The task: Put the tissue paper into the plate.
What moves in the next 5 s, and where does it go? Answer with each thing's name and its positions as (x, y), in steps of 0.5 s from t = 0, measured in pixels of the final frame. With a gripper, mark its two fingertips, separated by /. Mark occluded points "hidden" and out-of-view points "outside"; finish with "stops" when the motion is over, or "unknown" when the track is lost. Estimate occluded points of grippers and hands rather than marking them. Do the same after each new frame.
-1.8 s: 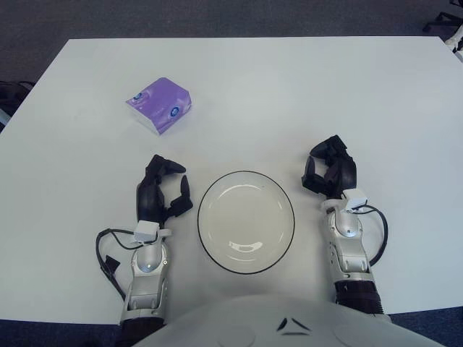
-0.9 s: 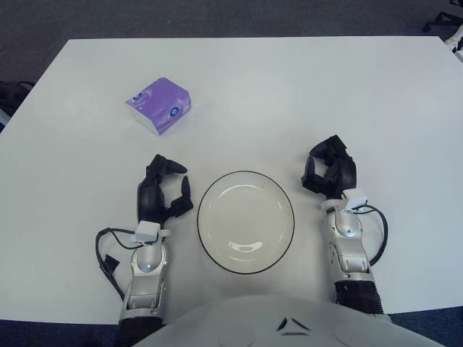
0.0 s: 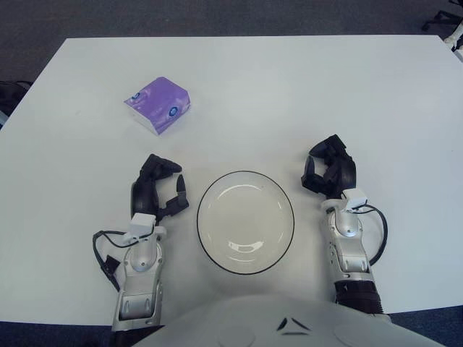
left gripper: (181, 174)/(182, 170) (167, 150)/(167, 144) (158, 125)/(158, 115) (155, 101)/(151, 79) (163, 92)/(149, 50) (171, 98)/(155, 56) (169, 97)/(152, 68) (166, 96)/(149, 75) (165, 96)/(149, 79) (168, 93)/(151, 80) (171, 83)/(158, 77)
right gripper: (310, 156)/(310, 153) (310, 156)/(310, 153) (310, 155)/(310, 152) (310, 154)/(309, 152) (310, 153)/(309, 151) (309, 152)/(309, 150) (307, 151)/(308, 149) (305, 150)/(305, 147) (303, 149)/(303, 147) (299, 147)/(300, 145) (297, 148)/(298, 146)

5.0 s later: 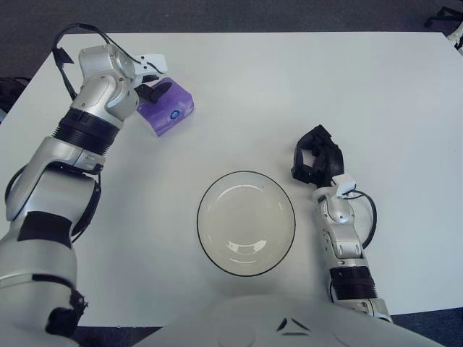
purple tissue pack: (163, 106) (163, 106) (164, 106) (164, 106) (162, 102) (154, 90) (149, 87) (147, 87) (145, 86) (139, 88) (138, 90)
left gripper: (171, 83)/(158, 77) (175, 93)/(161, 80) (178, 102)/(163, 84) (181, 112)/(166, 88) (185, 112)/(169, 90) (189, 120)/(170, 88) (191, 123)/(168, 87) (192, 122)/(166, 85) (194, 116)/(163, 82) (198, 121)/(157, 84) (197, 114)/(151, 71)
right gripper: (297, 148)/(298, 146) (297, 148)/(298, 146) (298, 149)/(299, 146) (298, 149)/(299, 146) (299, 151)/(299, 148) (299, 153)/(300, 150) (301, 153)/(302, 150) (303, 154)/(304, 151) stops

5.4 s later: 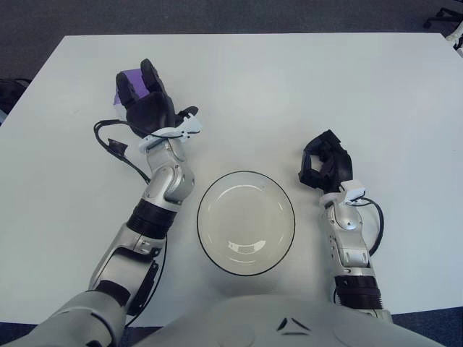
purple tissue pack: (137, 92) (137, 92) (137, 92) (140, 91) (142, 89) (142, 86) stops
left gripper: (197, 108)/(146, 60) (192, 108)/(140, 54) (174, 93)/(116, 45) (158, 108)/(118, 64) (153, 96)/(118, 63) (162, 81)/(126, 60) (168, 67)/(128, 58) (171, 58)/(127, 58) (179, 59)/(132, 58) (188, 73)/(144, 60) (189, 83)/(151, 63)

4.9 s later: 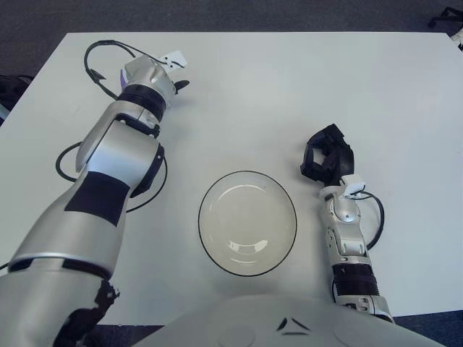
purple tissue pack: (145, 86) (143, 86) (135, 92) (127, 97) (125, 101) (132, 100) (138, 98) (142, 97) (152, 93) (168, 91) (184, 97)
left gripper: (190, 82)/(150, 63) (187, 85)/(155, 64) (173, 84)/(132, 68) (158, 82)/(109, 71) (155, 83)/(99, 75) (165, 84)/(111, 73) (175, 87)/(124, 68) (184, 91)/(140, 68) (194, 99)/(159, 68) (208, 110)/(181, 70) (221, 127)/(200, 80)
right gripper: (307, 145)/(308, 142) (312, 146)/(313, 144) (313, 147)/(314, 145) (315, 148)/(316, 146) (316, 149)/(317, 146) stops

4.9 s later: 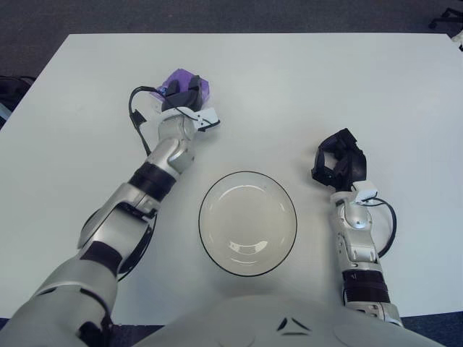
purple tissue pack: (182, 95) (192, 109) (199, 119) (202, 123) (203, 124) (203, 124) (202, 122) (201, 121) (201, 119) stops
left gripper: (219, 122)/(197, 77) (226, 144)/(211, 94) (227, 163)/(220, 108) (232, 166)/(224, 103) (234, 157)/(220, 90) (235, 147)/(214, 77) (235, 141)/(212, 75) (233, 137)/(212, 80) (231, 134)/(213, 85) (231, 132)/(215, 87) (231, 129)/(216, 88)

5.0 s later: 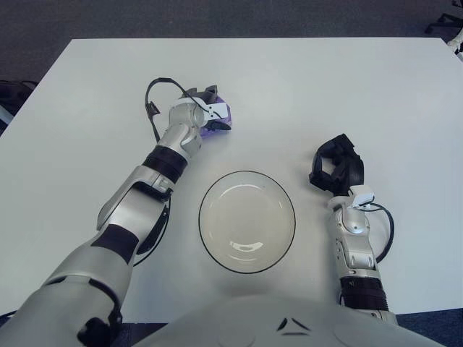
purple tissue pack: (201, 116) (200, 116) (200, 115) (199, 113) (199, 111) (196, 112) (190, 117) (184, 125) (184, 111) (190, 108) (200, 112)
left gripper: (231, 129)/(216, 88) (230, 129)/(216, 89) (228, 127)/(218, 91) (225, 126)/(221, 94) (223, 125)/(223, 96) (218, 126)/(223, 99) (212, 132)/(220, 102) (206, 142)/(216, 110) (208, 133)/(220, 94) (213, 136)/(230, 95) (221, 146)/(243, 106)

